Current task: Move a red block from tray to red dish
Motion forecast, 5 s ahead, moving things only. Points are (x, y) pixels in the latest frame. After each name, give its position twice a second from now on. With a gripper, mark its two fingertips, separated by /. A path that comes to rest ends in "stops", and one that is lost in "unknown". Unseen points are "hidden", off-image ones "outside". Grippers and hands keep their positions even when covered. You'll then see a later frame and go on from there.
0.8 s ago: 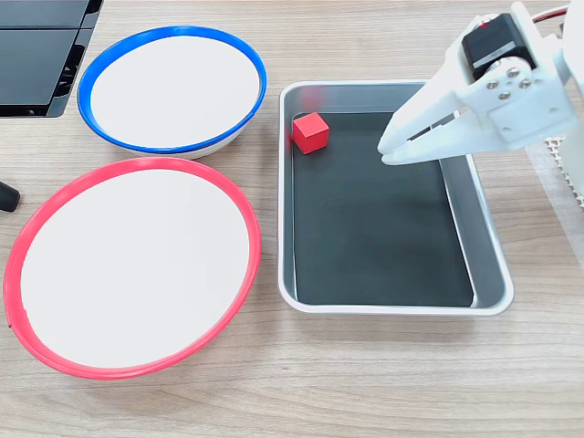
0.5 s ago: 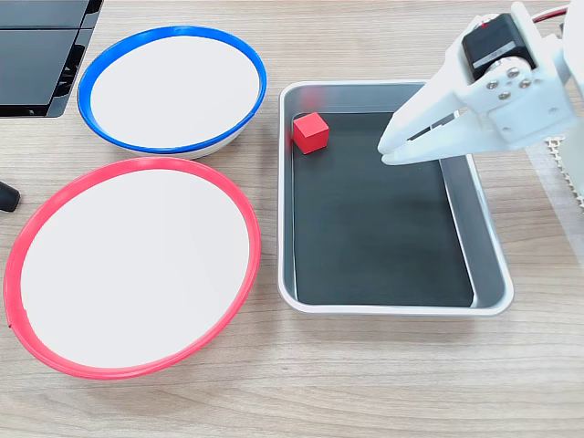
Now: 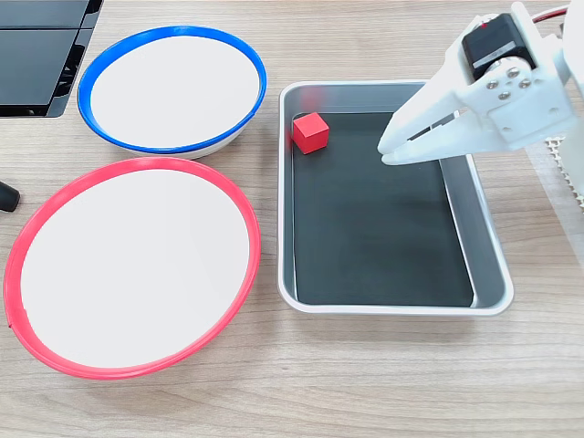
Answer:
red block: (310, 133) (310, 133) (310, 133) (310, 133) (310, 133) (317, 131) (332, 129) (286, 102) (224, 69) (192, 80) (182, 221)
gripper: (390, 129)/(390, 129) (390, 121)/(390, 121) (373, 60)/(372, 60) (319, 112)/(306, 117) (330, 116)/(308, 128) (323, 126)/(302, 139) (335, 141)/(325, 148) (332, 73)/(320, 79) (244, 87)/(233, 91) (214, 99)/(202, 103) (195, 209)/(181, 217)

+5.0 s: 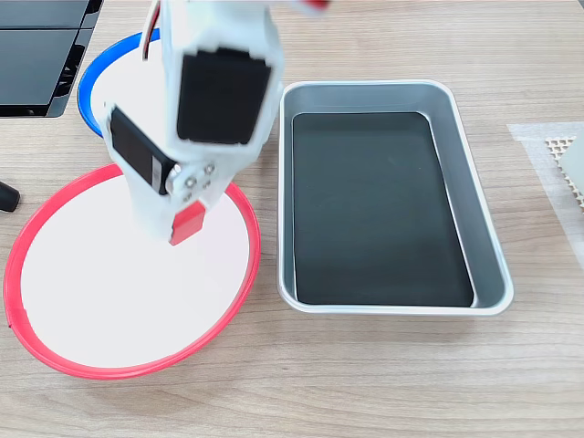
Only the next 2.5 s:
red block: (182, 221) (148, 264) (120, 299) stops
gripper: (195, 209)/(181, 217) (129, 207)/(44, 240) outside (369, 102)/(369, 102) (388, 113)/(385, 107) (389, 112)/(388, 111)

